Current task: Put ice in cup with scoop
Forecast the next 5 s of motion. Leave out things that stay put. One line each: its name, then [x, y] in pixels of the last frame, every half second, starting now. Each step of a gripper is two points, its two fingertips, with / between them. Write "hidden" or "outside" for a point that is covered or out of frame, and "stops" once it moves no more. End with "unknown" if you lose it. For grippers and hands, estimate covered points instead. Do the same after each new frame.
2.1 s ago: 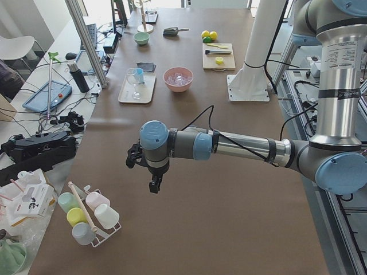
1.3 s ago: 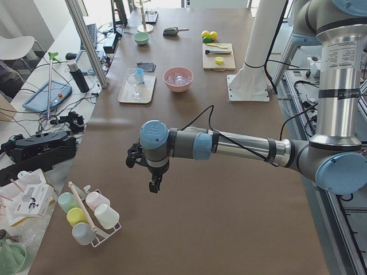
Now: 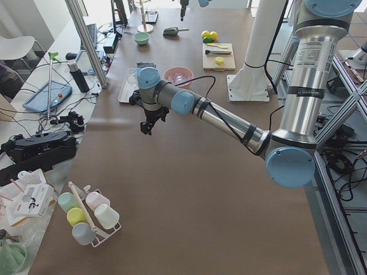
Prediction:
robot's left gripper: [150, 135]/[163, 122] [160, 121]/[174, 113] [172, 112]/[186, 108] [174, 110]/[188, 108] [177, 104]/[191, 103] [174, 101]/[187, 101] [172, 97]/[185, 97] [171, 94]/[184, 94] stops
robot's right gripper: [183, 23]/[184, 19] [183, 30]/[185, 25] [185, 33]/[187, 29] [186, 35]/[187, 31] [186, 35]/[187, 33] [187, 35]/[188, 33] [189, 32]/[189, 31] [188, 28]/[187, 27] [186, 24]/[184, 23] [183, 20]/[181, 20] [184, 22]/[181, 22]

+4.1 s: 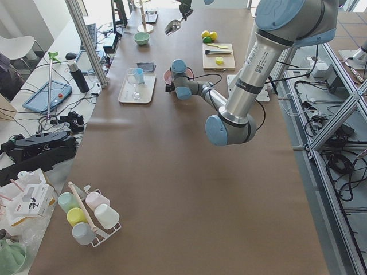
metal ice scoop: [174, 26] [175, 28] [176, 32] [178, 38] [179, 43] [179, 48] [178, 52] [177, 56] [178, 59] [178, 61] [178, 64]
robot's right gripper: [186, 23]/[184, 22] [183, 20]/[181, 19] [184, 23]/[181, 22] [187, 24]/[184, 24] [187, 28]/[184, 28] [185, 33]/[182, 33] [182, 38]/[179, 38] [182, 41]/[179, 41] [183, 45]/[180, 45] [182, 47]/[179, 47] [182, 51]/[179, 51]

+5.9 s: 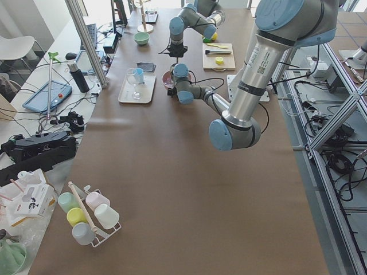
metal ice scoop: [176, 70] [175, 71] [175, 72] [174, 73] [174, 71] [173, 69] [171, 65] [162, 58] [154, 54] [150, 55] [145, 56]
robot's right gripper: [180, 57]/[177, 57] [179, 60]/[176, 60] [179, 63]/[176, 62] [178, 65]/[176, 65] [181, 67]/[178, 67] [181, 65]/[178, 65] [178, 59]/[176, 59] [175, 51]/[172, 50] [169, 49]/[167, 48] [164, 50]/[162, 49] [161, 51]/[159, 50]

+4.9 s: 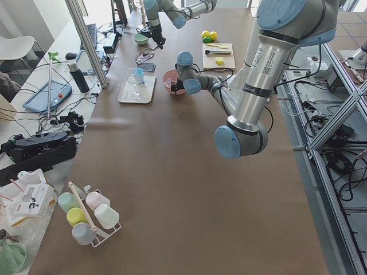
metal ice scoop: [146, 56] [142, 57] [142, 58] [143, 58] [144, 57] [145, 56] [145, 55] [145, 55] [144, 54] [143, 53] [153, 41]
robot's left gripper: [175, 94]/[189, 94] [174, 95]/[189, 95] [169, 103]/[184, 101] [145, 131]/[160, 123] [139, 170]/[153, 155] [146, 191]/[157, 173] [151, 197]/[160, 178] [151, 196]/[160, 176] [154, 193]/[162, 174] [159, 197]/[166, 177] [160, 198]/[167, 178]
robot's right gripper: [161, 51]/[159, 50] [158, 50]/[157, 49] [158, 49]/[156, 48] [159, 47]/[157, 46] [159, 46]/[157, 45] [160, 43]/[157, 43] [159, 42]/[157, 41] [158, 41]/[156, 41] [157, 41]/[155, 40] [157, 40]/[155, 40] [166, 33]/[165, 32]

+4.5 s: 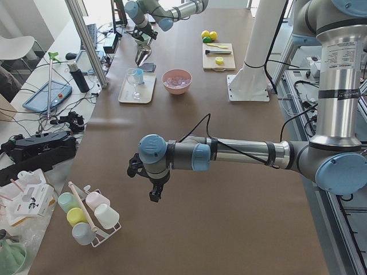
metal ice scoop: [143, 53] [153, 42] [166, 28] [174, 21] [174, 23] [174, 26] [174, 28] [175, 29] stops
robot's right gripper: [157, 41]/[155, 40] [165, 34]/[163, 33] [184, 23]/[183, 22] [192, 23]/[192, 22] [189, 28]/[189, 27] [188, 31]/[188, 31] [190, 32]/[190, 31] [190, 33]/[190, 31] [191, 30]/[191, 26] [192, 15]/[191, 11] [193, 7]/[192, 3]

